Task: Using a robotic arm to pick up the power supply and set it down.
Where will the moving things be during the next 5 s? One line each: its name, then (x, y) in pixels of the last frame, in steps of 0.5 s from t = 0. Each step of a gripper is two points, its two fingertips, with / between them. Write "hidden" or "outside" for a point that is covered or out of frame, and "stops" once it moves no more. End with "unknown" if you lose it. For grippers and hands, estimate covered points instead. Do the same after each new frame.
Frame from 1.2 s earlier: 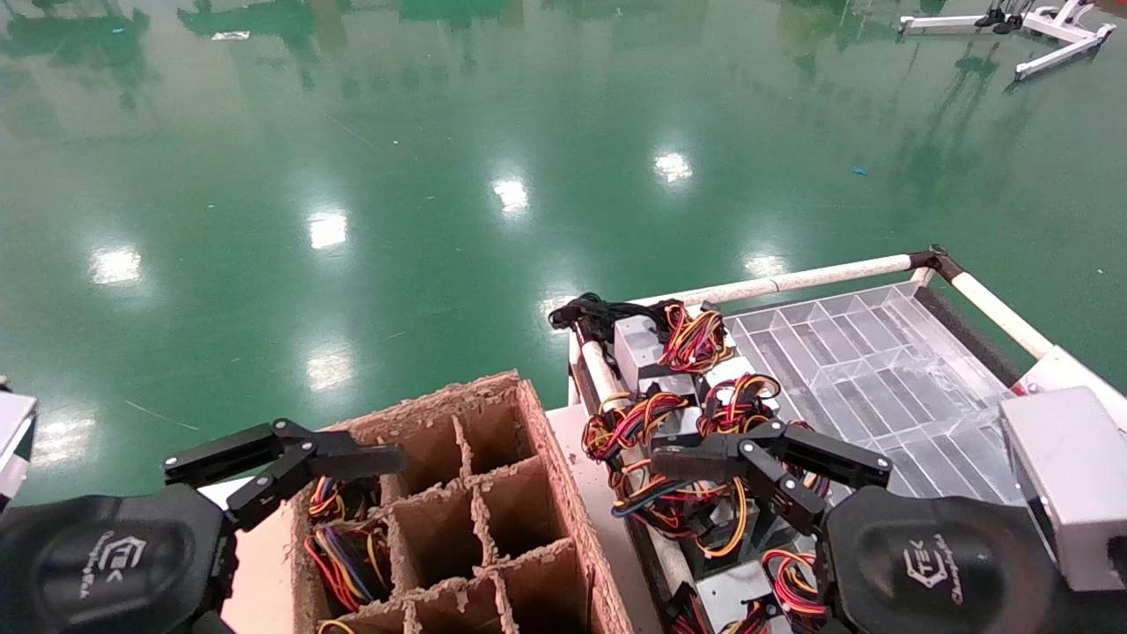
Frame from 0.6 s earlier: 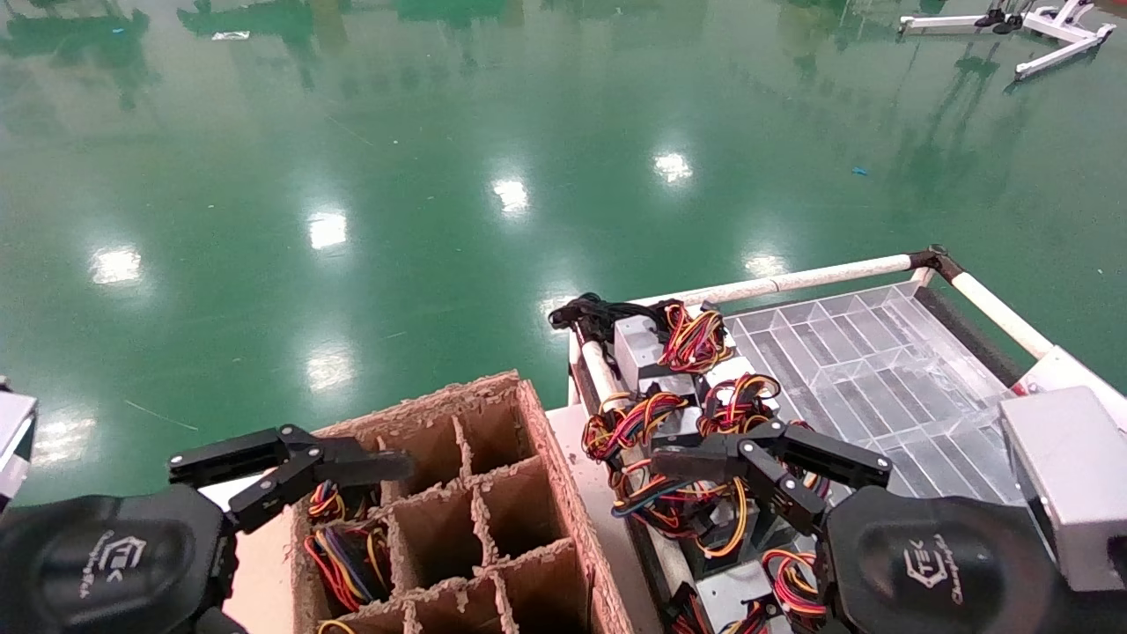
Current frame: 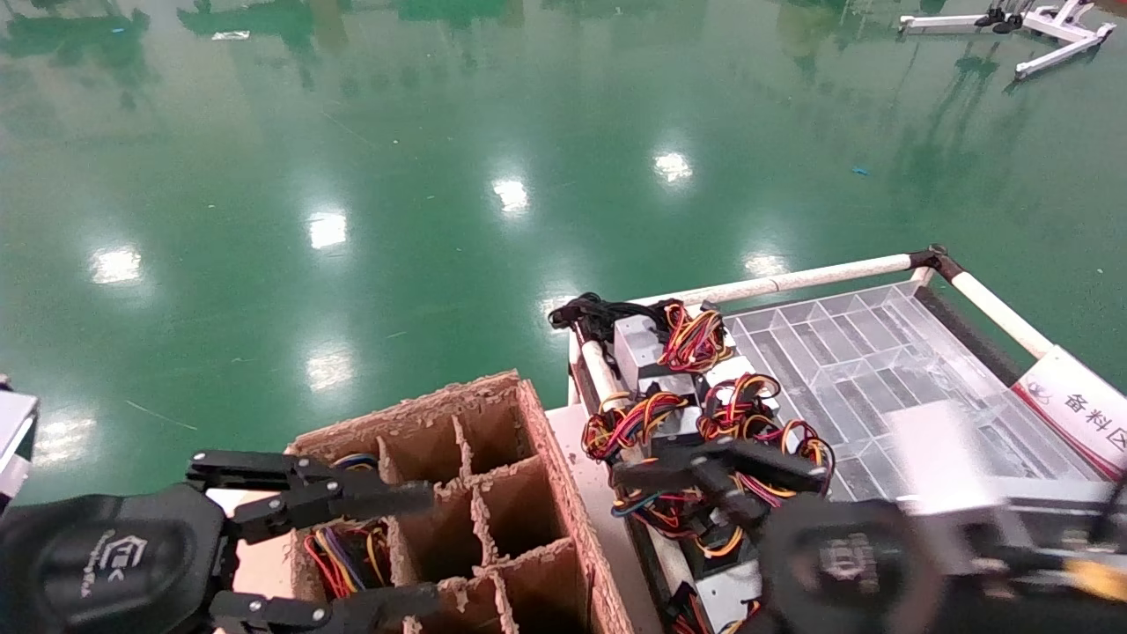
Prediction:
grey power supply with coloured cables: hidden hidden hidden hidden hidden hidden hidden (364, 604) (411, 559) (530, 430) (687, 262)
robot's left gripper: (424, 606)/(424, 487) (435, 561)/(435, 522) (436, 546)/(436, 535) (436, 547)/(436, 534) (434, 569)/(433, 515) (420, 617)/(421, 480) outside/(405, 460) stops
robot's right gripper: outside/(613, 545) outside/(473, 616) outside/(384, 628) outside outside outside outside (378, 600)/(378, 593) (451, 509)/(451, 502) (544, 365)/(545, 358) (694, 155)/(695, 149)

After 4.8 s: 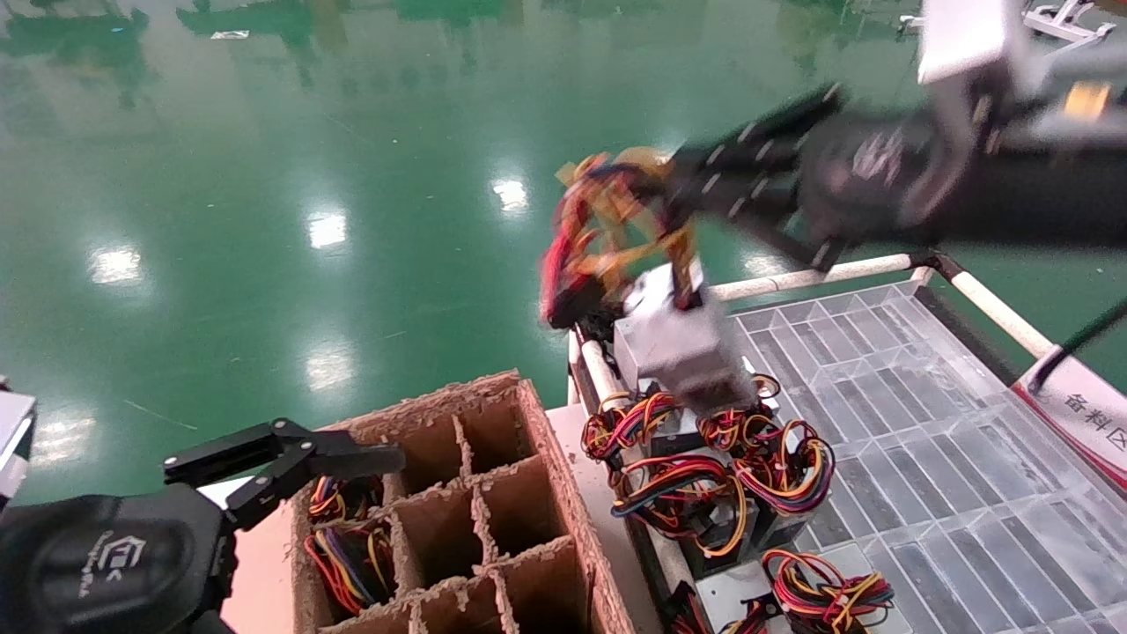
grey power supply with coloured cables: (655, 287) (734, 225) (782, 231) (767, 249) (753, 267) (743, 284) (754, 298) (764, 311) (765, 318) stops
robot's right gripper: (633, 226)/(634, 221) (744, 119)/(745, 113) (785, 129)/(785, 124) (799, 167)/(799, 162) (773, 198)/(773, 194) (740, 216)/(740, 213) (755, 236)/(755, 233) (774, 251)/(774, 247) (772, 259)/(772, 256) (768, 265)/(768, 260) (778, 254)/(779, 229)

